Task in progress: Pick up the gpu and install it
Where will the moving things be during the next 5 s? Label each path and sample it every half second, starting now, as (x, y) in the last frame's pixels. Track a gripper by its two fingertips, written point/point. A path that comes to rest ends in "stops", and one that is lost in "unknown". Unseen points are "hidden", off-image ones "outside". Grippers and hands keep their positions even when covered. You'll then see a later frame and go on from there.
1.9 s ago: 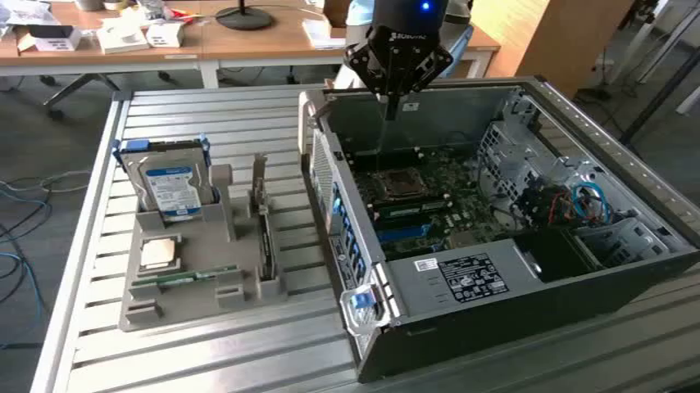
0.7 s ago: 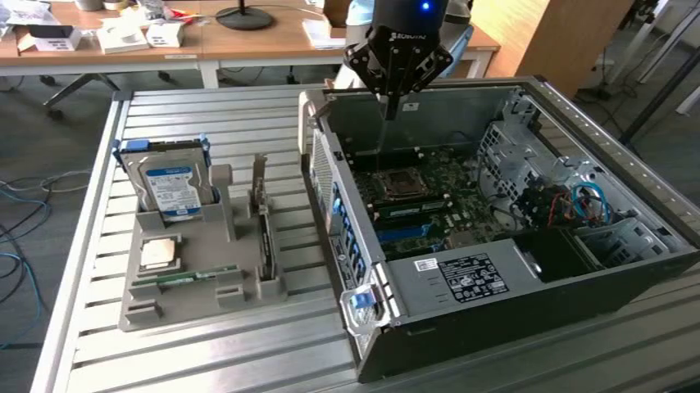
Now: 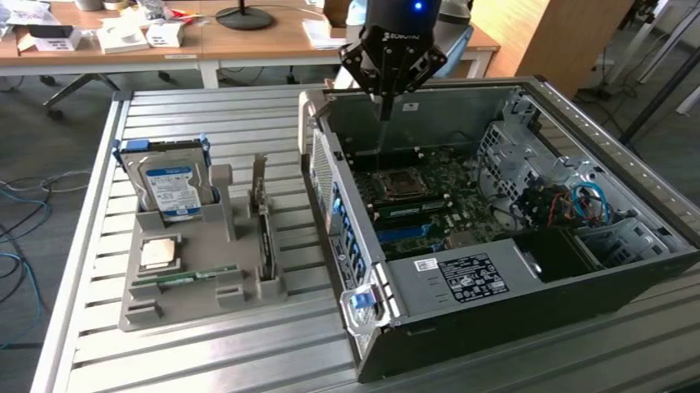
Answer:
gripper: (382, 115)/(381, 115) (375, 116)/(374, 116) (369, 117)/(368, 117) (362, 117)/(362, 117) (356, 118)/(355, 118) (349, 118)/(349, 118) (343, 119)/(342, 119) (337, 120)/(336, 120) (330, 120)/(330, 120) (324, 121)/(324, 121) (317, 121)/(317, 121)

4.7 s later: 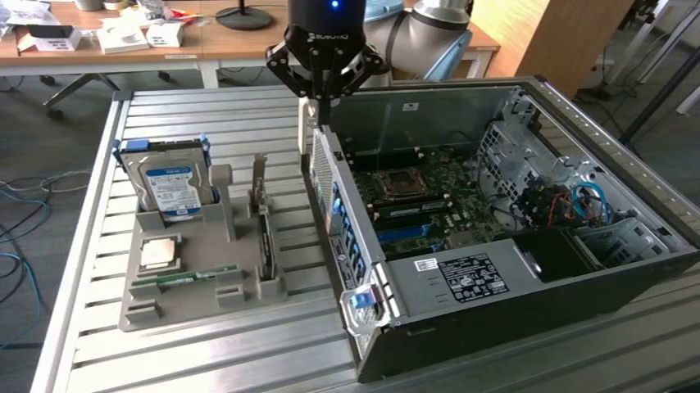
gripper: (322, 121)/(321, 121) (314, 122)/(313, 122) (304, 123)/(303, 123) (294, 124)/(293, 124) (283, 125)/(283, 125) (273, 126)/(272, 126) (263, 126)/(263, 126) (254, 127)/(253, 127) stops

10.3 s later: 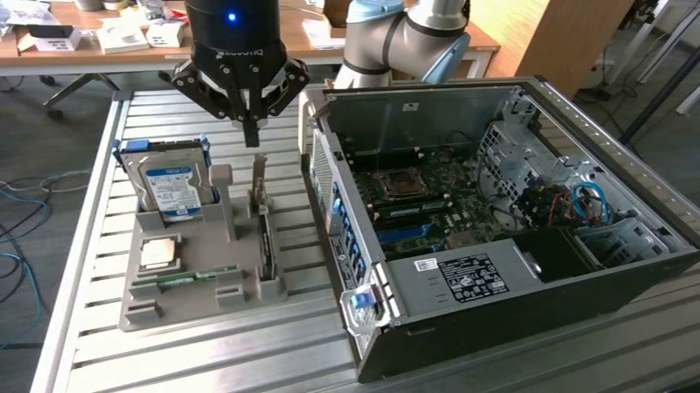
gripper: (252, 144)/(252, 144) (253, 144)/(251, 144) (261, 144)/(243, 145) (269, 142)/(235, 144) (269, 142)/(235, 144) (269, 142)/(235, 144) (272, 141)/(232, 144) (272, 141)/(232, 144) (272, 144)/(232, 146) (272, 149)/(233, 151) (273, 153)/(233, 155)

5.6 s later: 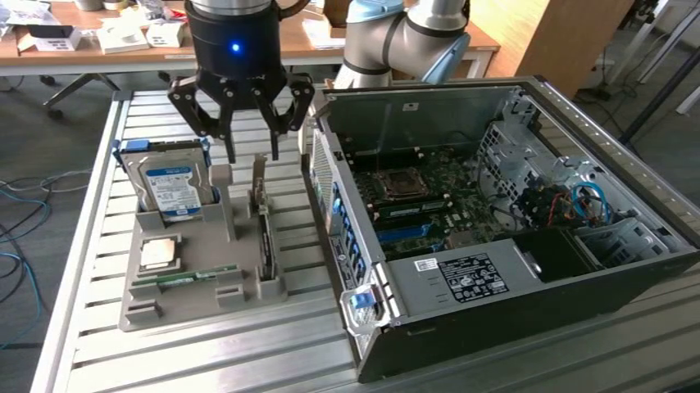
gripper: (273, 157)/(234, 160) (273, 161)/(235, 164) (273, 164)/(235, 167) (274, 167)/(236, 170) (274, 170)/(236, 173) (274, 173)/(237, 175) (274, 174)/(237, 177) (274, 176)/(237, 179) stops

